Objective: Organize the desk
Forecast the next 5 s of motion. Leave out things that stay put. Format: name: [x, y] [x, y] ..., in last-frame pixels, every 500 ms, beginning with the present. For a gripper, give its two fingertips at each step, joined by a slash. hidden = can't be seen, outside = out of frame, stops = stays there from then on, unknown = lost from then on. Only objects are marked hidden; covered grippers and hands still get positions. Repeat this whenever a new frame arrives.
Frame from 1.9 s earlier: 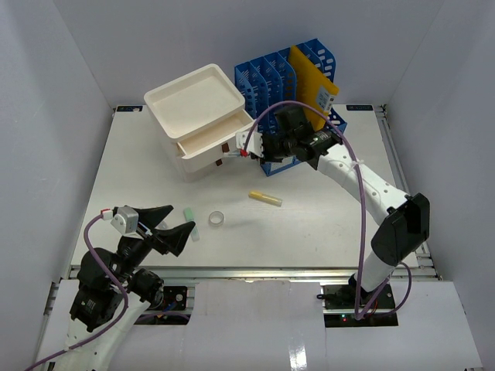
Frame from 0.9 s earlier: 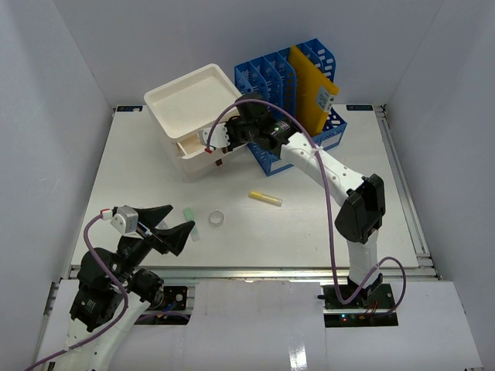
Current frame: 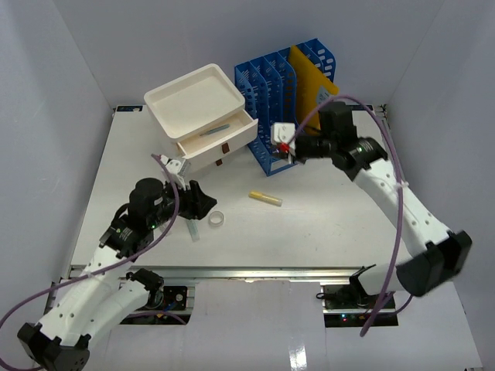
white top drawer: [217, 139] [216, 138] [215, 138] [214, 137] [213, 135] [211, 132] stops
white middle drawer: [212, 146] [212, 146] [212, 146] [212, 146] [212, 146] [212, 146] [212, 146] [212, 146] [212, 146] [214, 149] [221, 157]
robot's left gripper: [204, 196]/[217, 200] [230, 170]/[241, 178] [233, 156]/[241, 168] [213, 137]/[228, 152] [209, 139]/[230, 149] [200, 175]/[221, 171] [208, 165]/[228, 160] [213, 149]/[230, 144] [214, 150]/[217, 149] [219, 155]/[219, 155] [233, 174]/[233, 174]
robot's right gripper: [267, 157]/[268, 151] [287, 225]/[287, 223] [292, 221]/[292, 219] [293, 219]/[293, 218] [295, 218]/[294, 216] [296, 217]/[296, 215] stops

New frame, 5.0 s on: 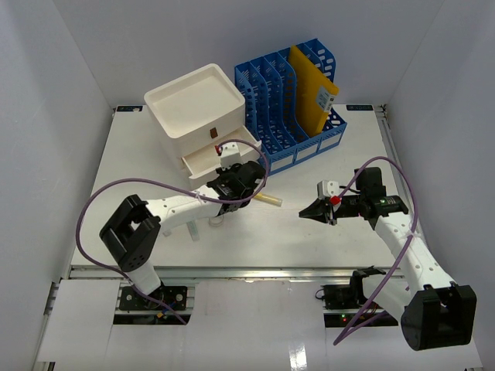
yellow highlighter: [265, 199] [265, 199] [265, 199] [265, 199] [265, 198] [264, 196] [264, 196] [264, 196] [261, 197] [254, 170] [240, 151]
robot's left gripper: [233, 174]/[233, 174] [226, 182]/[247, 177] [213, 200]/[236, 203] [197, 229]/[218, 229] [185, 224]/[204, 225] [183, 224]/[203, 225] [184, 224]/[204, 226] stops
robot's right gripper: [298, 214]/[298, 213] [299, 221]/[298, 212] [286, 240]/[281, 220] [261, 215]/[264, 197] [262, 213]/[268, 196] [262, 206]/[266, 194] [260, 205]/[264, 186] [266, 204]/[270, 190] [266, 203]/[267, 198] [269, 194]/[269, 188] [248, 144]/[248, 137]

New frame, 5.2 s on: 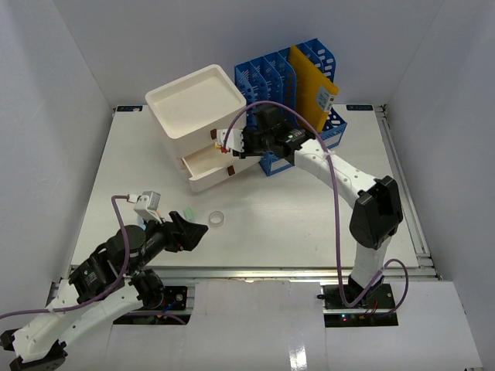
yellow highlighter: [231, 146] [227, 156] stops
green highlighter: [191, 224] [191, 224] hidden hidden [191, 224] [191, 223] [190, 218] [204, 171] hidden hidden hidden
robot's left gripper: [187, 224]/[207, 226] [186, 225]/[207, 225] [184, 241]/[205, 232] [178, 230]/[197, 221] [184, 229]/[200, 223] [184, 230]/[197, 225] [186, 228]/[192, 225] [194, 184]/[201, 184] [212, 147]/[217, 151] [201, 147]/[221, 157] [168, 219]/[188, 208]
robot's right gripper: [240, 149]/[239, 142] [234, 155]/[233, 137] [260, 195]/[258, 174] [288, 216]/[287, 198] [292, 214]/[292, 197] [294, 215]/[293, 197] stops

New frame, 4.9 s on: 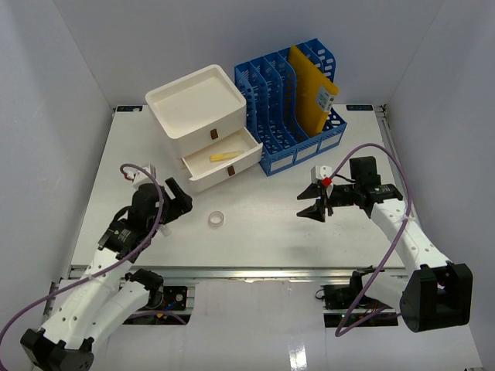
orange highlighter: [160, 221] hidden [160, 221] [160, 221] [161, 220] [163, 221] [193, 187] [222, 154] hidden [217, 163] [217, 163]
robot's left gripper: [169, 208]/[190, 198] [157, 235]/[174, 219] [152, 229]/[165, 217] [152, 228]/[164, 219] [156, 223]/[164, 217] [160, 220]/[165, 216] [181, 177]/[187, 175] [215, 156]/[221, 159] [212, 149]/[220, 154] [185, 150]/[211, 155] [147, 206]/[170, 195]

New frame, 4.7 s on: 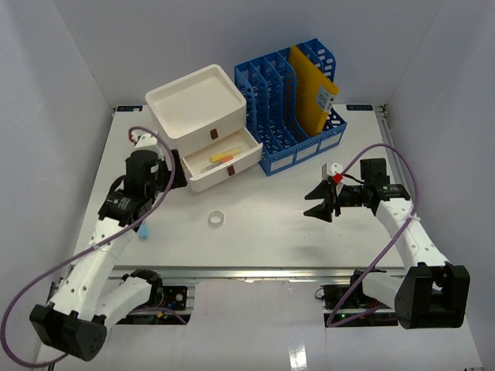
blue highlighter: [142, 223] [142, 223] [142, 223] [143, 222] [152, 209] [184, 178] [207, 161] [214, 160] [213, 161] hidden [213, 161]
robot's left gripper: [156, 175]/[183, 171] [141, 214]/[162, 200] [132, 226]/[150, 213] [137, 222]/[147, 216] [150, 214]/[154, 210] [178, 175]/[183, 174] [219, 139]/[226, 141] [211, 142]/[218, 146] [210, 137]/[225, 145] [235, 173]/[242, 177] [236, 192]/[240, 194]

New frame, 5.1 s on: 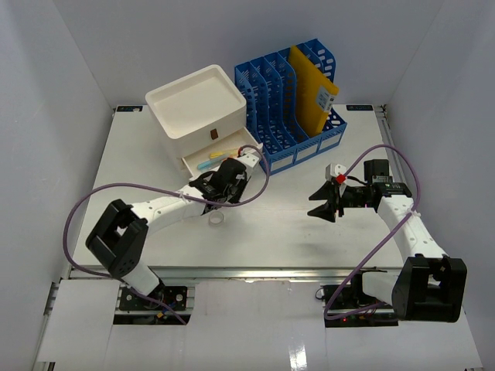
white middle drawer: [222, 158] [216, 151] [213, 147] stops
white bottom drawer: hidden hidden [215, 159] [215, 159] [215, 159] [215, 159] [215, 159] [217, 162] [222, 167] stops
robot's left gripper: [235, 190]/[240, 192] [225, 165]/[237, 172] [211, 153]/[228, 161] [212, 169]/[230, 170] [214, 179]/[228, 174] [217, 166]/[228, 162] [219, 165]/[221, 164] [222, 168]/[223, 168] [231, 180]/[232, 180] [234, 185]/[235, 185] [233, 185]/[249, 182]

